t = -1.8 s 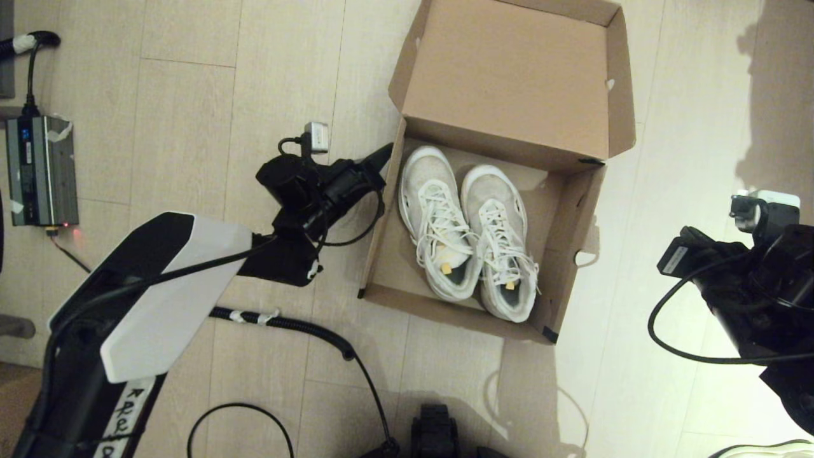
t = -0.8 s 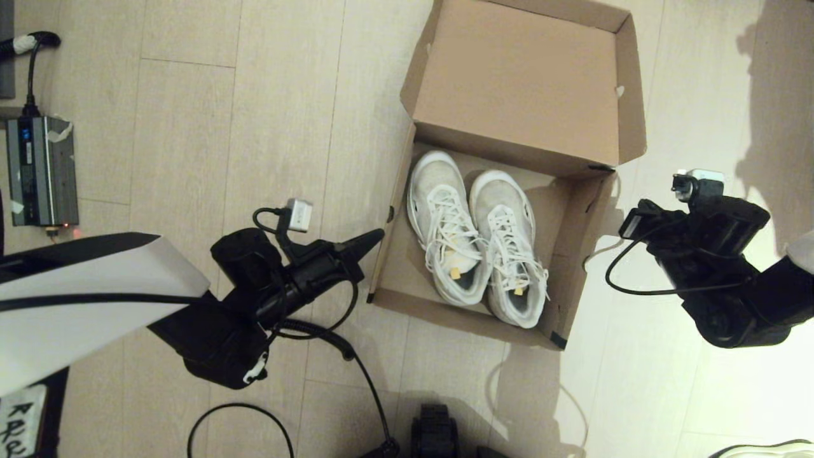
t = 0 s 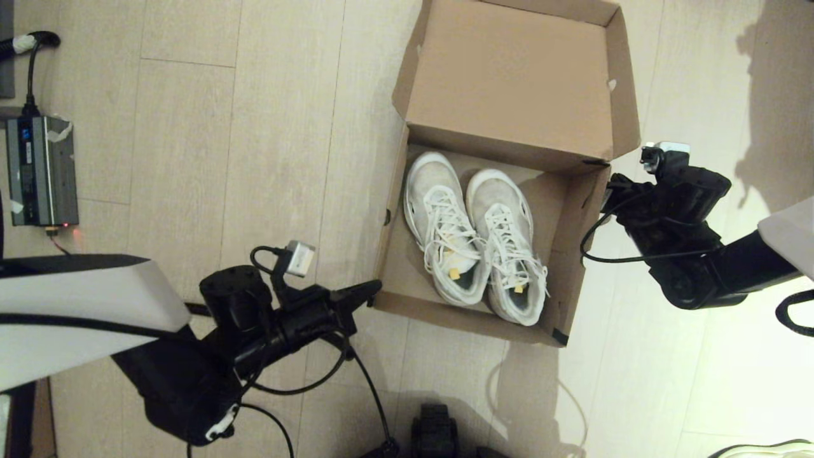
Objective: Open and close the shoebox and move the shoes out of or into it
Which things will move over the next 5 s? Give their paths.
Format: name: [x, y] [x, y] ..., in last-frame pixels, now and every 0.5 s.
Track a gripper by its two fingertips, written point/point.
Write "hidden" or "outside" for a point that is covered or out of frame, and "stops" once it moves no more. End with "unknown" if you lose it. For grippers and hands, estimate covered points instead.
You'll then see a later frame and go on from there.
robot's left gripper: [374, 294]/[375, 295] [359, 305]/[360, 306] [333, 279]/[334, 280] [300, 258]/[301, 258] [299, 258]/[300, 259] [298, 263]/[299, 264] [295, 268]/[296, 268] [294, 269]/[295, 269] [294, 271]/[295, 271] [293, 278]/[294, 279] [292, 281]/[293, 282]
robot's right gripper: [612, 178]/[614, 178] [615, 160]/[617, 161] [644, 129]/[645, 130] [649, 138]/[651, 139] [651, 87]/[651, 89] [645, 102]/[645, 104] [631, 118]/[631, 120] [612, 130]/[612, 132] [607, 119]/[607, 120] [593, 125]/[592, 127] [593, 119]/[592, 120]

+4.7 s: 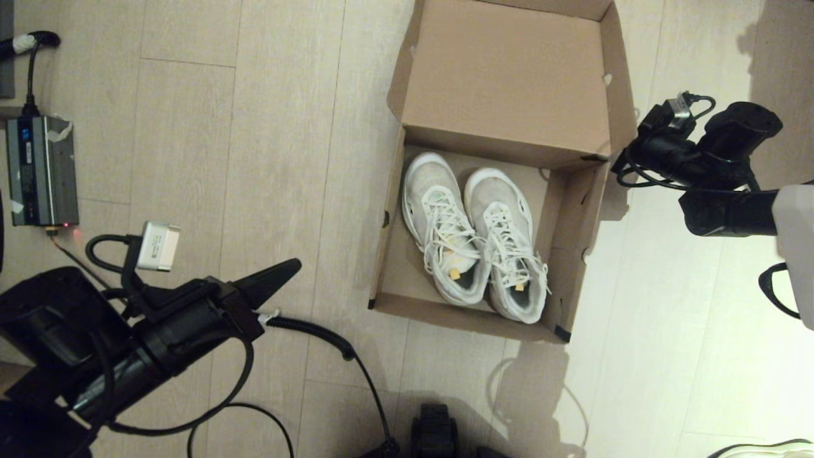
brown cardboard shoebox: [501, 158] [501, 155] [500, 153] [500, 150] [499, 145] [497, 142] [495, 139] [494, 136] [495, 134] stops
robot's left gripper: [292, 277]/[294, 278] [292, 282]/[293, 282] [292, 290]/[293, 290] [295, 293]/[296, 294] [304, 300]/[305, 301] [310, 305]/[311, 306] [311, 308]/[312, 308] [313, 308]/[314, 309] [313, 307]/[314, 307] [317, 277]/[318, 278] [280, 117]/[282, 117]
robot's right gripper: [592, 121]/[591, 122] [595, 115]/[594, 117] [598, 112]/[596, 113] [595, 107]/[593, 109] [595, 101]/[594, 103] [594, 94]/[593, 96] [593, 83]/[591, 85] [594, 74]/[592, 76] [600, 59]/[598, 61] [619, 28]/[617, 30] [626, 17]/[623, 20]

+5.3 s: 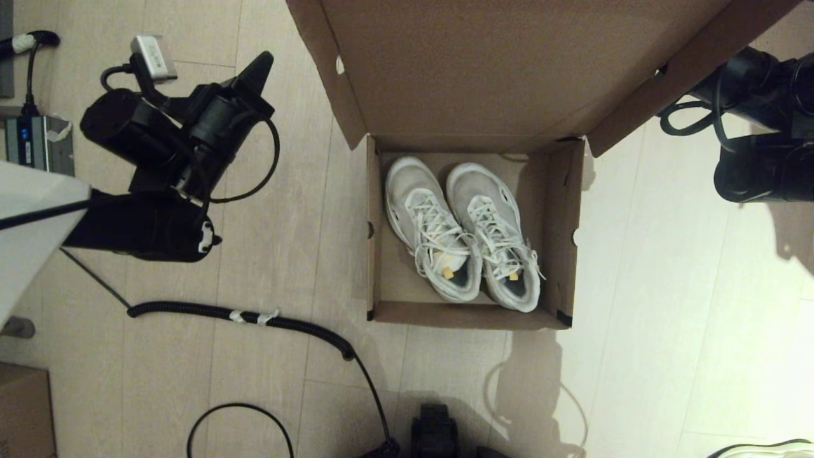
brown cardboard shoebox: [502, 131] [511, 137] [514, 153] [513, 182] [510, 212] [502, 233] [477, 233] stops
robot's left gripper: [271, 68]/[272, 67] [284, 38]/[284, 36] [329, 21]/[328, 19] outside outside [418, 22]/[418, 20] [404, 91]/[404, 89] [362, 161]/[363, 161] [281, 166]/[282, 166] [161, 240]/[163, 241] [83, 396]/[85, 396]
robot's right gripper: [625, 25]/[622, 28] [622, 46]/[620, 50] [619, 64]/[617, 67] [619, 83]/[617, 86] [616, 106]/[614, 109] [637, 97]/[635, 100] [678, 67]/[675, 70] [638, 164]/[636, 166] [613, 188]/[612, 189] [613, 225]/[615, 225] [801, 332]/[805, 332]

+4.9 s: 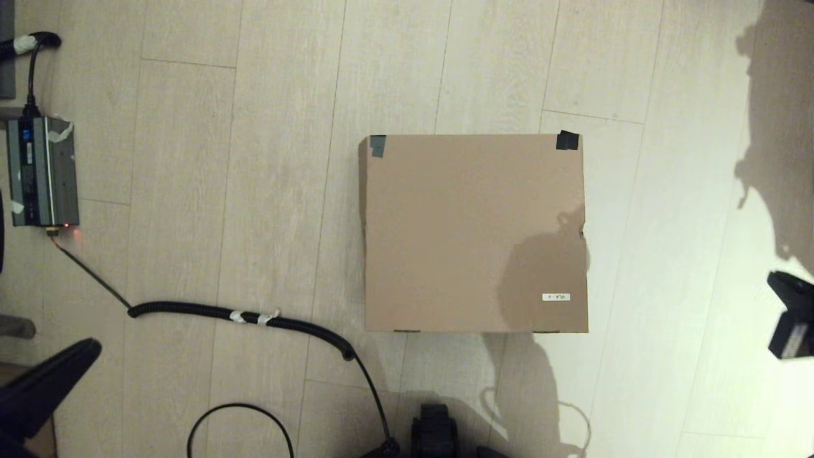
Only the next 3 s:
robot's left gripper: [83, 347]/[86, 348] outside outside outside outside outside outside
robot's right gripper: [766, 277]/[769, 276] outside outside outside outside outside outside

